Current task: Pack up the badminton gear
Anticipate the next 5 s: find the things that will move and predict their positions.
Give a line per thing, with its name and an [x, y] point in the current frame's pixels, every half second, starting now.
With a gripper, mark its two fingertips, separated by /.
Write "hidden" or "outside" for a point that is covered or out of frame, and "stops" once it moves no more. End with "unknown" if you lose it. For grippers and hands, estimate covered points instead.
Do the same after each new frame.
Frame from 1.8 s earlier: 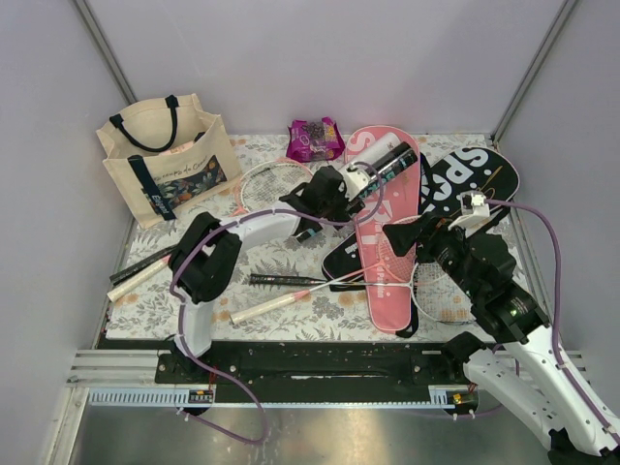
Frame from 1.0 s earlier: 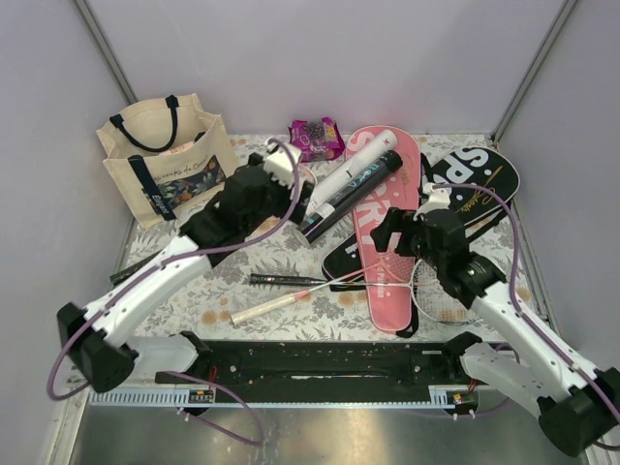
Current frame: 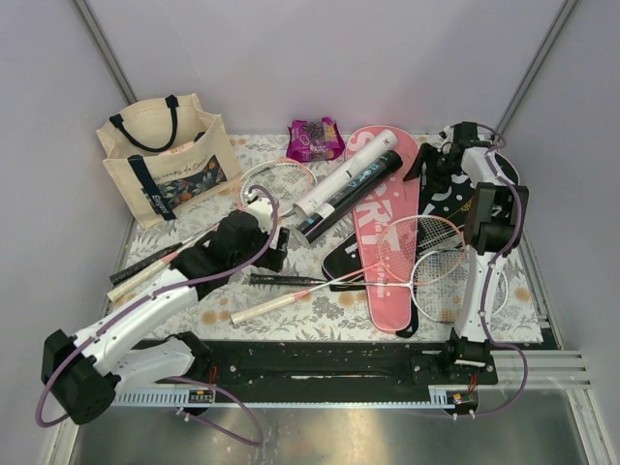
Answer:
pink racket cover: [386, 217] [387, 217] [396, 211] [404, 183] [412, 148] [412, 117] [375, 102] [334, 184] [324, 206] [322, 210] [322, 210]
pink badminton racket: [367, 268] [367, 268] [369, 266] [374, 271] [380, 277] [385, 283] stops
white racket with black grip: [399, 284] [399, 284] [398, 285] [397, 290] [398, 296] stops
robot's left gripper: [257, 241]/[286, 252] [284, 232]/[307, 242] [295, 237]/[314, 244] [292, 238]/[311, 245] [295, 237]/[313, 244] [287, 202]/[314, 210] [265, 191]/[295, 203] [287, 215]/[314, 231] [303, 237]/[325, 253] [308, 244]/[319, 251] [306, 245]/[319, 254]
robot's right gripper: [404, 181]/[422, 191] [413, 188]/[413, 188] [426, 172]/[426, 172] [435, 158]/[435, 158] [441, 124]/[441, 124] [444, 80]/[444, 80] [411, 83]/[411, 83] [363, 152]/[363, 152] [357, 169]/[357, 169] stops

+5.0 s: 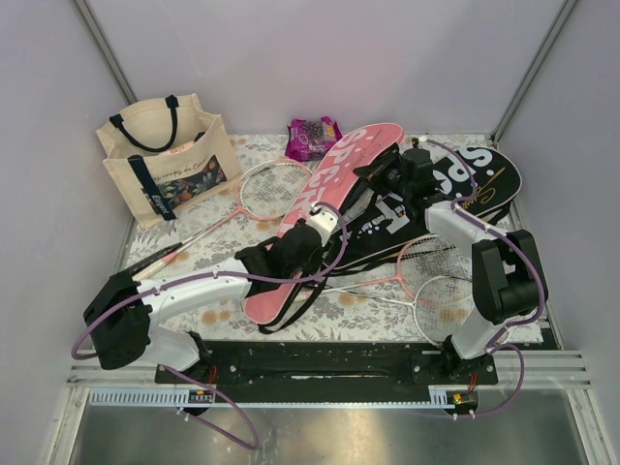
pink badminton racket: [385, 282] [385, 282] [385, 282] [385, 282] [384, 281] [385, 273] [395, 248] [401, 229] [391, 255] [372, 293] [358, 303]
robot's left gripper: [306, 244]/[320, 253] [309, 249]/[316, 253] [309, 251]/[309, 251] [307, 244]/[307, 244] [306, 241]/[306, 241] [306, 241]/[306, 241] [307, 243]/[307, 243] [308, 244]/[308, 244] [308, 244]/[308, 244] [312, 245]/[312, 245] [314, 246]/[314, 246]
robot's right gripper: [356, 172]/[356, 172] [356, 173]/[356, 173] [359, 177]/[373, 194] [382, 221]/[396, 240] [386, 265]/[396, 282] [392, 275]/[392, 275] [400, 250]/[400, 250] [400, 228]/[400, 228] [392, 273]/[392, 273] [372, 281]/[372, 281] [360, 290]/[360, 290]

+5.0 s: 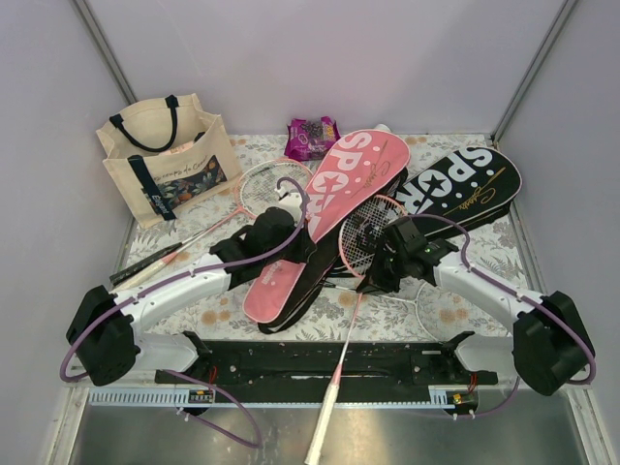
pink racket cover: [330, 213] [325, 216] [315, 220] [309, 223] [301, 222] [292, 221] [315, 227] [325, 229] [325, 224] [325, 223] [329, 213]
pink badminton racket: [356, 303] [345, 285] [343, 281] [342, 284] [334, 272] [326, 260] [342, 266] [343, 262] [338, 242] hidden hidden
robot's left gripper: [314, 246]/[314, 246] [317, 252]/[317, 252] [317, 262]/[317, 262] [319, 266]/[319, 266] [319, 273]/[319, 273] [322, 278]/[322, 278] [336, 275]/[336, 275] [339, 278]/[339, 278] [334, 279]/[334, 279] [329, 277]/[329, 277] [327, 273]/[327, 273]
robot's right gripper: [359, 291]/[359, 291] [344, 267]/[344, 267] [345, 269]/[345, 269] [339, 262]/[339, 262] [324, 248]/[324, 248] [319, 246]/[319, 246] [346, 258]/[346, 258] [338, 249]/[338, 249] [335, 222]/[335, 222] [335, 205]/[335, 205] [335, 201]/[335, 201]

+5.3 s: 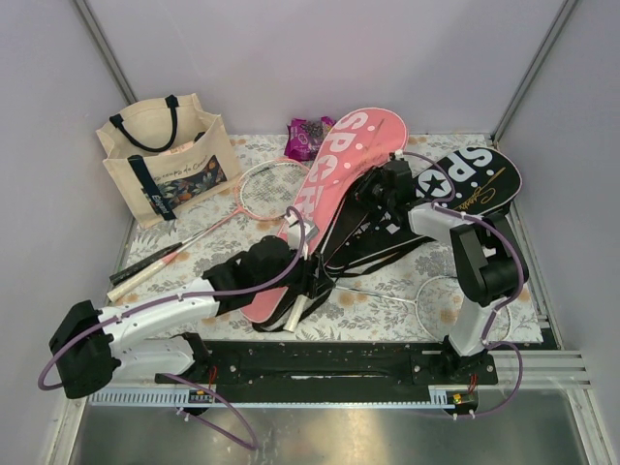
pink badminton racket: [332, 221] [331, 223] [330, 225] [336, 228] [338, 230] [338, 230] [342, 231] [341, 230] [341, 228] hidden hidden
robot's left gripper: [319, 274]/[334, 283] [268, 232]/[288, 238] [285, 266]/[305, 278] [282, 268]/[302, 282] [290, 274]/[309, 289] [294, 279]/[296, 280] [299, 277]/[299, 277] [305, 279]/[305, 279] [312, 278]/[312, 278] [322, 276]/[322, 276] [319, 279]/[327, 280]
robot's right gripper: [342, 191]/[346, 195] [344, 191]/[352, 198] [327, 232]/[334, 237] [327, 245]/[332, 249] [327, 246]/[332, 250] [327, 247]/[333, 251] [322, 271]/[330, 276] [320, 275]/[322, 277] [323, 263]/[325, 265] [317, 252]/[319, 254] [316, 251]/[321, 258]

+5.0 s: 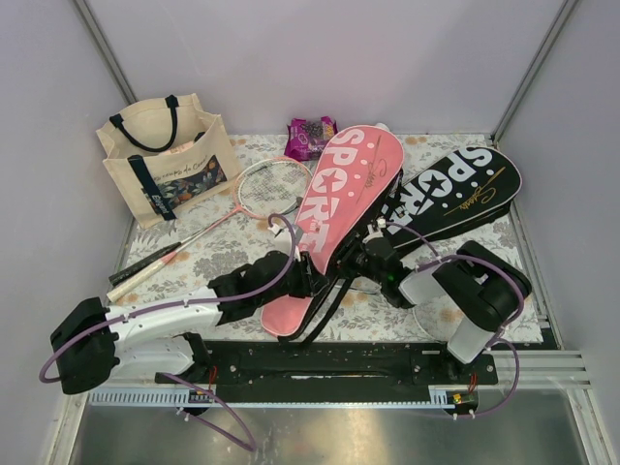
pink badminton racket: [227, 217] [227, 217] [227, 215] [226, 214] [226, 214] [227, 217] [230, 223] [230, 227] [227, 225] [252, 214] [281, 203]
robot's left gripper: [319, 279]/[327, 280] [293, 250]/[315, 256] [221, 217]/[240, 224] [225, 214]/[240, 224] [224, 209]/[235, 216] [229, 213]/[231, 215] [230, 222]/[231, 222] [229, 227]/[233, 229] [230, 225]/[230, 225] [251, 202]/[251, 202] [286, 205]/[286, 205]
robot's right gripper: [316, 251]/[321, 258] [333, 259]/[343, 267] [351, 252]/[362, 258] [368, 251]/[380, 255] [365, 255]/[379, 259] [366, 253]/[379, 256] [366, 252]/[380, 256] [367, 251]/[381, 255] [365, 252]/[379, 255] [351, 237]/[364, 242] [313, 195]/[327, 200]

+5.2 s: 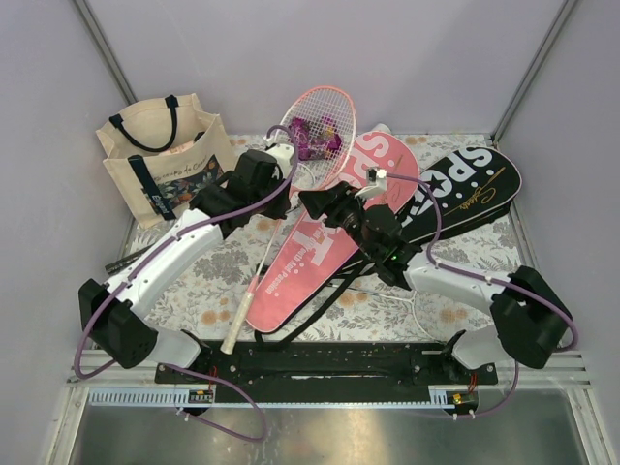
pink badminton racket: [291, 199] [283, 194] [288, 202] [293, 210] [321, 216] [382, 228] [397, 268] [399, 277] [400, 281] [400, 287] [401, 297]
robot's left gripper: [288, 205]/[289, 205] [284, 202]/[284, 202] [283, 201]/[283, 201] [292, 214]/[294, 214] [272, 198]/[303, 214] [278, 218]/[299, 234] [314, 266]/[327, 285] [316, 277]/[325, 291] [320, 281]/[324, 288] [322, 285]/[322, 285] [325, 272]/[325, 272]
robot's right gripper: [301, 192]/[315, 196] [287, 186]/[296, 189] [281, 185]/[291, 187] [285, 184]/[286, 184] [312, 175]/[313, 176] [379, 192]/[380, 193] [390, 234]/[391, 235] [394, 240]/[395, 241] [395, 239]/[396, 240] [395, 243]/[396, 244] [405, 257]/[406, 258]

